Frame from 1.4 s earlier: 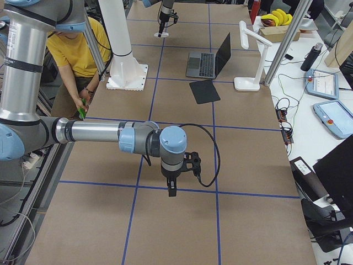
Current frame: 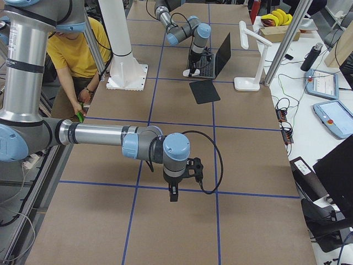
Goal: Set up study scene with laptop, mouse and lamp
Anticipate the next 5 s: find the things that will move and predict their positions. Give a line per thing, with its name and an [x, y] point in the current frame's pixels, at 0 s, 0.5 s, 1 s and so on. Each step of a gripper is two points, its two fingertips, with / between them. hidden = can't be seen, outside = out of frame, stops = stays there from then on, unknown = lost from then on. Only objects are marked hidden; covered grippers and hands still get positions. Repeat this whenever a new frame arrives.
white computer mouse: [191, 73] [195, 77] [199, 81] [201, 84] stops
robot's left gripper: [189, 72]/[189, 77] [197, 79]/[198, 85] [199, 81]/[200, 87] [200, 78]/[201, 86] [198, 67]/[199, 75] [197, 41]/[194, 48] [199, 18]/[195, 24] [195, 0]/[191, 6] outside stops

